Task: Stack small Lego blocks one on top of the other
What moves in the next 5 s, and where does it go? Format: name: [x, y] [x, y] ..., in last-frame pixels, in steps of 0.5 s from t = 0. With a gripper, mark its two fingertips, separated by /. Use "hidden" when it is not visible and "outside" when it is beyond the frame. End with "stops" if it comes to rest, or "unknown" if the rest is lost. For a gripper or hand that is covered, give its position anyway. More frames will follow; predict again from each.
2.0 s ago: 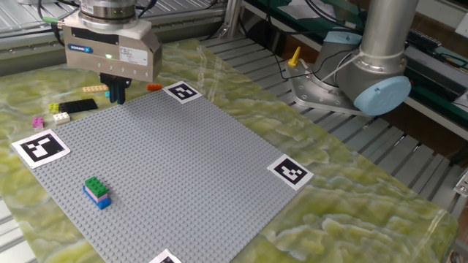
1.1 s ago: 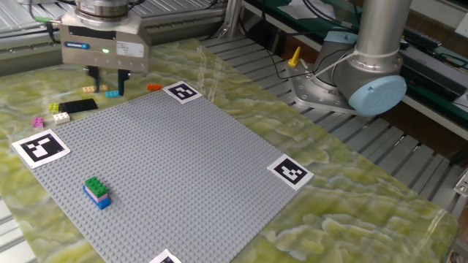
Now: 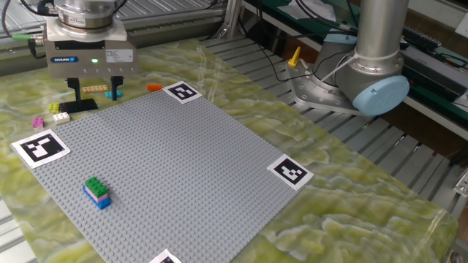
small lime green Lego brick: [54, 108] [54, 108] [53, 108] [53, 109] [52, 109] [48, 109] [44, 109] stops
two-finger robot gripper: [79, 102]/[115, 100] [78, 103]/[108, 100] [71, 104]/[105, 101] [64, 106]/[102, 102] [59, 107]/[100, 103] [56, 108]/[97, 104] [49, 109]/[98, 102] [47, 109]/[99, 100] [55, 109]/[95, 102] [50, 111]/[102, 102] [52, 112]/[103, 103]

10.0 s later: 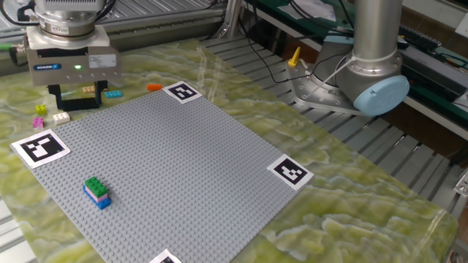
flat black Lego plate: [79, 104] [81, 102] [85, 101] [89, 105] [87, 108] [82, 103] [76, 101] [73, 99] [76, 98] [78, 99] [80, 101]
two-finger robot gripper: [59, 109]/[99, 104] [61, 107]/[102, 103] [66, 103]/[105, 105] [72, 105]/[108, 112] [73, 107]/[104, 117] [69, 100]/[98, 113] [64, 97]/[91, 111] [61, 95]/[87, 110] [65, 94]/[89, 110] [67, 95]/[91, 111] [69, 97]/[92, 112]

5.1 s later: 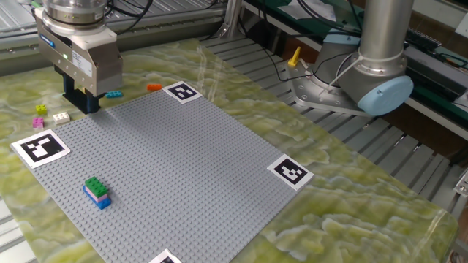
flat black Lego plate: [80, 102] [78, 106] [77, 122] [73, 140] [68, 142] [68, 149] [83, 171] [93, 181] [97, 179] [94, 182] [93, 183]
two-finger robot gripper: [69, 97]/[92, 113] [67, 101]/[91, 117] [64, 116]/[88, 134] [62, 133]/[85, 153] [56, 135]/[81, 156] [56, 142]/[81, 163] [72, 162]/[95, 186] [81, 172]/[105, 196] [84, 171]/[110, 193] [82, 174]/[107, 197] [81, 174]/[105, 198]

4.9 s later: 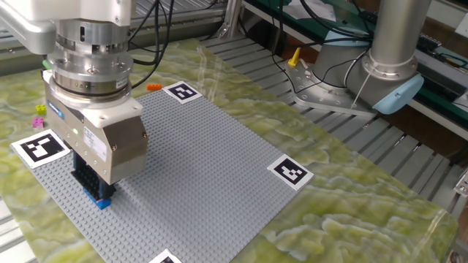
flat black Lego plate: [93, 183] [94, 183] [95, 183] [95, 183] [96, 183] [98, 183] [92, 185] [100, 183] [105, 181] [96, 183] [99, 180]
two-finger robot gripper: [81, 174]/[105, 198] [83, 174]/[106, 198] [83, 175]/[107, 199] [83, 175]/[107, 199] [84, 175]/[108, 198] [86, 175]/[112, 197] [71, 182]/[118, 194] [76, 188]/[125, 185] [81, 194]/[127, 175] [72, 197]/[116, 175] [75, 194]/[118, 172]

